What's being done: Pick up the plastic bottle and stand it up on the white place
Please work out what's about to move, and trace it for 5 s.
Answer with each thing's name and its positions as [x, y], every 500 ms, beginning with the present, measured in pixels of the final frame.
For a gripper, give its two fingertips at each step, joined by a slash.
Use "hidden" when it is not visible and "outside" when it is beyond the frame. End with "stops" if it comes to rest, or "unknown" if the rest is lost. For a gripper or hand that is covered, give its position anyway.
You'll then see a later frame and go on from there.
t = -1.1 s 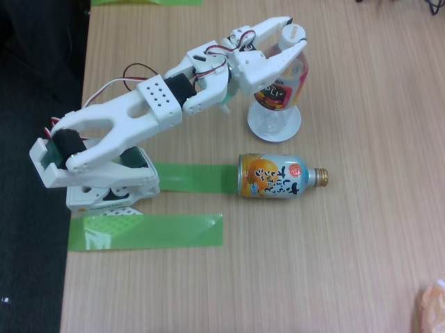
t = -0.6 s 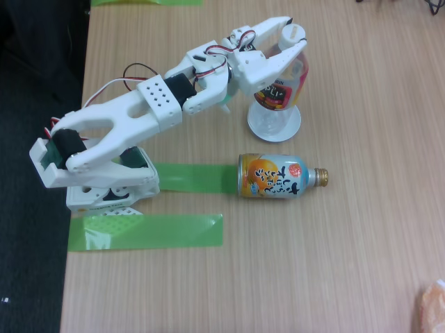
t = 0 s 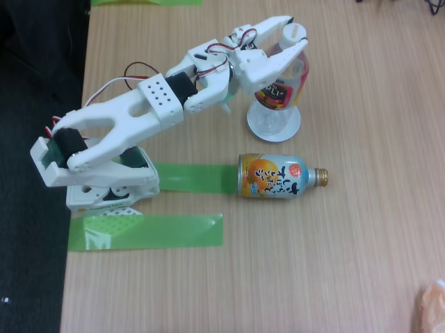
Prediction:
gripper: [308, 36]/[299, 24] [309, 38]/[300, 25] [314, 35]/[305, 23] [314, 35]/[305, 23] [314, 35]/[293, 6] [313, 36]/[292, 6] [324, 52]/[303, 15] [325, 30]/outside outside outside [179, 29]/outside

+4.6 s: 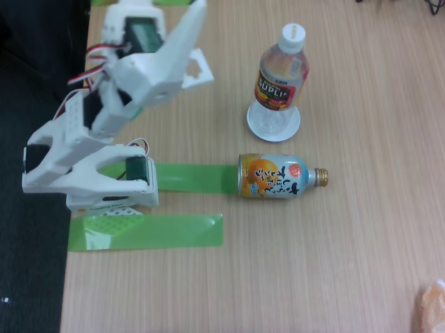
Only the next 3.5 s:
gripper: outside [181, 32]/outside [168, 35]/outside [165, 40]/[100, 10] [185, 70]/[139, 45] [141, 74]/[98, 54] [75, 81]/[50, 73] [32, 99]/[32, 99]

